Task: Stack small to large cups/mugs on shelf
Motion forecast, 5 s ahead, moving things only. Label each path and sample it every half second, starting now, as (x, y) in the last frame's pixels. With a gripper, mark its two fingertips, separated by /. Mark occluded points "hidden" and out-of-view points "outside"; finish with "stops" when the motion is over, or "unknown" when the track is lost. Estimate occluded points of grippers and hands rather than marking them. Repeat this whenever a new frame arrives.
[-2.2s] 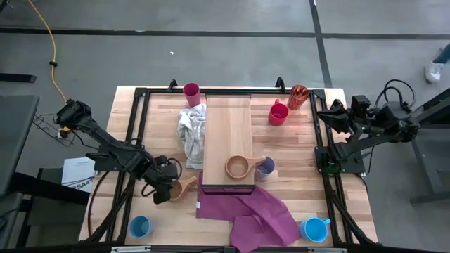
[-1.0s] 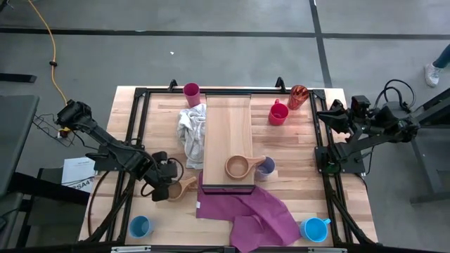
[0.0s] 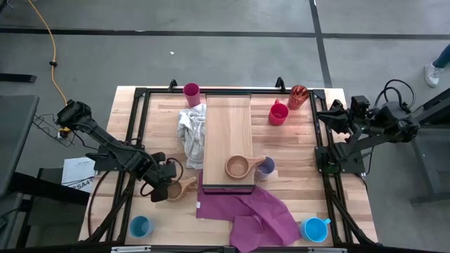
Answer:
wooden cup with long handle: (179, 189) (179, 189) (179, 189) (178, 190) (175, 195) (173, 192) (176, 182) (180, 172) (189, 164) (201, 159) (213, 153)
robot's left gripper: (169, 179)/(169, 184) (168, 178)/(169, 183) (169, 180)/(169, 185) (170, 183)/(170, 183) (169, 185)/(169, 185) (166, 178)/(166, 178) (162, 165)/(162, 165) (166, 159)/(166, 159) (182, 154)/(182, 154) (196, 139)/(196, 139) (207, 139)/(207, 139)

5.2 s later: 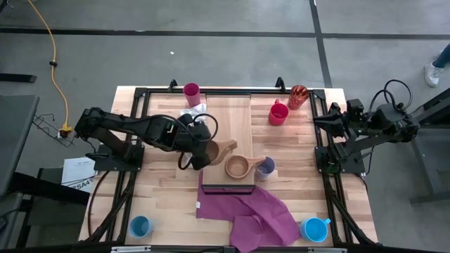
wooden cup with long handle: (218, 151) (218, 155) (218, 160) (218, 159) (218, 160) (219, 161) stops
robot's left gripper: (207, 140)/(207, 140) (204, 144)/(204, 144) (206, 148)/(206, 148) (205, 150)/(205, 150) (203, 150)/(203, 150) (206, 153)/(206, 153) stops

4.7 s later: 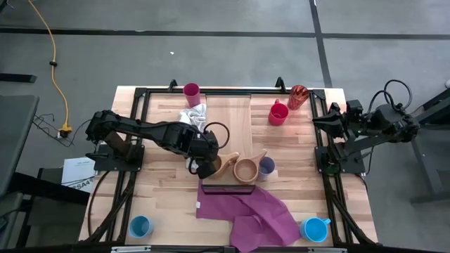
robot's left gripper: (208, 154)/(208, 154) (210, 150)/(210, 151) (209, 150)/(209, 151) (210, 150)/(211, 152) (211, 153)/(211, 154) (212, 153)/(213, 155) (212, 153)/(213, 156) (222, 140)/(223, 144) (204, 101)/(206, 106) (155, 74)/(156, 80) (130, 84)/(131, 89)
robot's right gripper: (312, 124)/(311, 121) (312, 124)/(311, 121) (312, 124)/(311, 121) (312, 124)/(311, 121) (312, 124)/(311, 121) (312, 124)/(311, 121) (312, 124)/(311, 121) (316, 120)/(315, 117) (335, 105)/(333, 102) (360, 89)/(358, 85) (351, 84)/(349, 80)

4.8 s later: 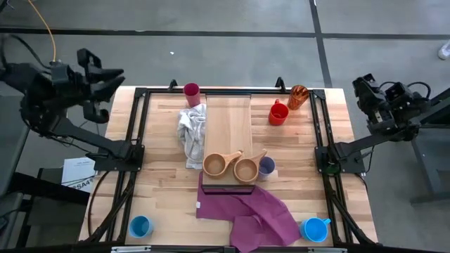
robot's left gripper: (126, 71)/(127, 77) (138, 99)/(138, 103) (149, 104)/(150, 108) (149, 98)/(150, 101) (154, 99)/(155, 102) (160, 105)/(161, 108) (163, 111)/(164, 114) (165, 113)/(166, 116) (168, 116)/(169, 120) (169, 119)/(170, 122) (170, 121)/(171, 125)
robot's right gripper: (359, 83)/(357, 79) (345, 83)/(344, 79) (320, 89)/(320, 87) (301, 110)/(303, 108) (295, 117)/(297, 114) (282, 110)/(284, 108) (275, 117)/(277, 115) (281, 118)/(283, 115) (278, 118)/(280, 115) (279, 115)/(281, 113) (276, 115)/(279, 113)

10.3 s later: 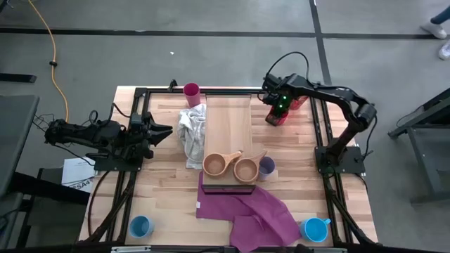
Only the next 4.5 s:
red mug: (278, 113) (278, 113) (278, 113) (276, 112) (275, 106) (257, 101) (246, 106) (238, 116) (227, 124) (222, 127)
robot's right gripper: (273, 119)/(275, 117) (273, 119)/(274, 117) (274, 118)/(274, 118) (275, 117)/(275, 117) (278, 114)/(278, 114) (264, 107)/(264, 107) (254, 111)/(254, 111) (245, 123)/(245, 123) (235, 131)/(235, 131) (231, 134)/(231, 134)

